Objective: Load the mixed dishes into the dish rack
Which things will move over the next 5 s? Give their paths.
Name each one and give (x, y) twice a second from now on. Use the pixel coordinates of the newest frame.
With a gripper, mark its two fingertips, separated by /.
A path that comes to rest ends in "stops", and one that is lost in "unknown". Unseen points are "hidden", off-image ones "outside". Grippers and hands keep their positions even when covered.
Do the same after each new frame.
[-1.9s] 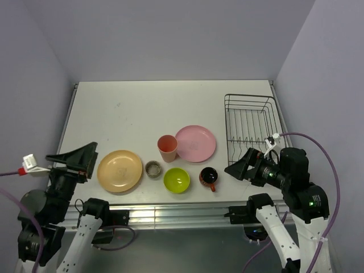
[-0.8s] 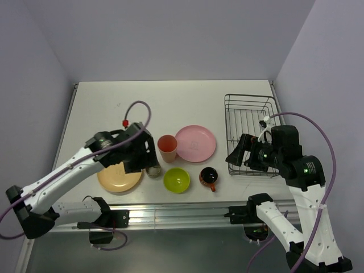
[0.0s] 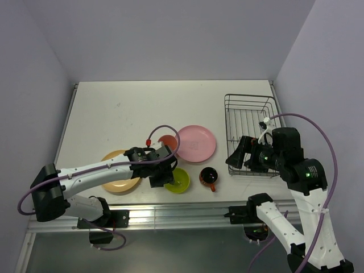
green bowl: (177, 180) (181, 173) (184, 166) (189, 155) (200, 153) (202, 150) (205, 147) (205, 146) (208, 141) (232, 116) (240, 114)
robot's left gripper: (163, 184)/(173, 182) (164, 185)/(171, 183) (167, 184)/(167, 184) (179, 159)/(179, 159) (189, 157)/(189, 157) (191, 155)/(191, 155) (194, 152)/(194, 152) (194, 152)/(194, 152) (188, 152)/(199, 144) (162, 138)/(177, 130) (150, 144)/(167, 142)
robot's right gripper: (227, 160)/(243, 163) (227, 162)/(244, 164) (227, 161)/(244, 163) (215, 157)/(226, 157) (212, 154)/(218, 152) (210, 153)/(217, 153) (209, 152)/(217, 152) (211, 150)/(217, 150) (210, 146)/(217, 147) (223, 112)/(237, 117) (244, 112)/(257, 111)

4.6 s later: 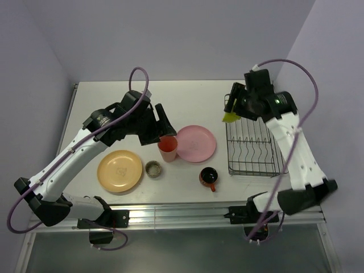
green bowl: (235, 112) (241, 115) (246, 118) (251, 120) (251, 121) (251, 121) (251, 121) (251, 121) (251, 121) hidden hidden
orange-red mug: (208, 177) (208, 177) (208, 177) (208, 177) (208, 177) (208, 177) (208, 177) (205, 175) (197, 117) (200, 115) (199, 107)
robot's left gripper: (160, 139)/(175, 133) (150, 144)/(166, 142) (149, 140)/(165, 140) (152, 149)/(167, 149) (169, 161)/(184, 163) (189, 170)/(201, 171) (196, 176)/(203, 177) (196, 172)/(196, 172) (193, 118)/(193, 118) (197, 117)/(197, 117) (194, 107)/(195, 107)
robot's right gripper: (226, 110)/(242, 114) (247, 112)/(260, 110) (254, 114)/(265, 111) (248, 120)/(261, 116) (238, 117)/(254, 115) (243, 120)/(263, 126) (246, 132)/(267, 139) (235, 130)/(254, 136) (206, 131)/(213, 137) (207, 119)/(207, 126) (203, 118)/(203, 123)

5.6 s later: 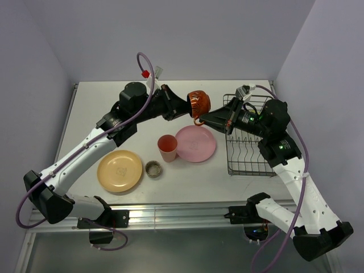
orange-red mug: (198, 106) (205, 107) (231, 105) (236, 113) (234, 113) (231, 112) (231, 111) (231, 111) hidden (231, 111) (231, 111)
salmon pink tumbler: (168, 148) (168, 148) (168, 148) (168, 148) (168, 148) (168, 148) (166, 147) (177, 125) (184, 109) (187, 106) (187, 110)
robot's left gripper: (196, 107)/(196, 107) (169, 116)/(182, 106) (152, 137)/(166, 133) (149, 144)/(162, 142) (150, 143)/(160, 142) (151, 143)/(161, 142) (156, 147)/(157, 147) (165, 127)/(165, 127) (173, 111)/(173, 111) (178, 115)/(178, 115) (176, 116)/(176, 116)
robot's right gripper: (200, 118)/(200, 118) (204, 117)/(205, 118) (233, 112)/(235, 113) (236, 121)/(238, 121) (233, 121)/(235, 121) (228, 118)/(243, 120) (230, 108)/(246, 113) (211, 132)/(223, 137) (202, 122)/(202, 130) (204, 119)/(201, 127) (206, 118)/(201, 125)

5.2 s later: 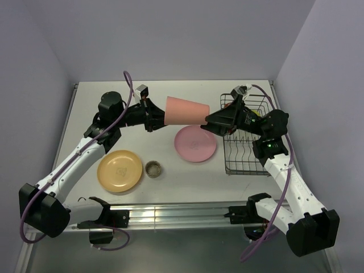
salmon pink tumbler: (186, 111) (187, 113) (186, 114) (198, 103) (226, 107) (240, 123) (239, 124) (235, 122) (233, 125) stops
robot's left gripper: (176, 119)/(176, 119) (177, 120)/(177, 120) (177, 121)/(177, 121) (151, 137)/(155, 116) (133, 143)/(143, 127) (131, 152)/(146, 140) (132, 152)/(147, 141) (133, 154)/(148, 144) (129, 164)/(145, 154) (129, 169)/(146, 160) (134, 168)/(145, 165)
robot's right gripper: (206, 117)/(201, 124) (204, 113)/(200, 121) (203, 112)/(200, 118) (204, 105)/(205, 113) (234, 102)/(247, 109) (239, 121)/(253, 125) (233, 114)/(248, 117) (230, 116)/(244, 118) (228, 119)/(241, 121) (226, 111)/(245, 114) (225, 134)/(244, 138)

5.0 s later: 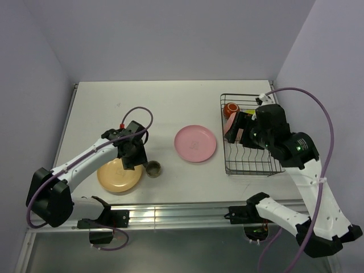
small speckled cup: (153, 169) (153, 169) (154, 170) (178, 133) (190, 114) (188, 112) (186, 114) (185, 116) (185, 117) (186, 118) (190, 116)
robot's left gripper: (134, 168)/(145, 165) (142, 169)/(148, 168) (147, 172)/(148, 171) (169, 126)/(169, 126) (189, 124)/(189, 124) (186, 118)/(186, 118) (185, 119)/(185, 119) (184, 122)/(184, 122) (184, 122)/(184, 122) (186, 124)/(186, 124) (188, 130)/(183, 117)
robot's right gripper: (226, 135)/(245, 139) (231, 143)/(249, 148) (232, 144)/(250, 149) (215, 144)/(231, 149) (195, 125)/(199, 133) (195, 119)/(195, 126) (192, 113)/(191, 120) stops

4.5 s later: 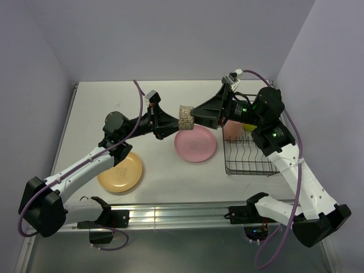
small speckled cup: (187, 118) (190, 116) (210, 116) (253, 121) (260, 126) (261, 128) (260, 131) (260, 133) (260, 133) hidden hidden
robot's left gripper: (186, 124)/(186, 124) (188, 131)/(182, 116) (162, 149)/(160, 128) (161, 143)/(164, 123) (157, 144)/(161, 125) (152, 145)/(156, 126) (149, 147)/(153, 128) (149, 149)/(152, 130) (147, 151)/(155, 134) (149, 157)/(160, 144) (157, 155)/(169, 143)
robot's right gripper: (191, 112)/(191, 118) (190, 112)/(190, 118) (213, 101)/(221, 108) (251, 115)/(264, 124) (259, 121)/(272, 129) (258, 124)/(270, 131) (256, 126)/(268, 133) (255, 125)/(270, 133) (242, 107)/(260, 116) (216, 152)/(233, 155) (221, 154)/(237, 158)

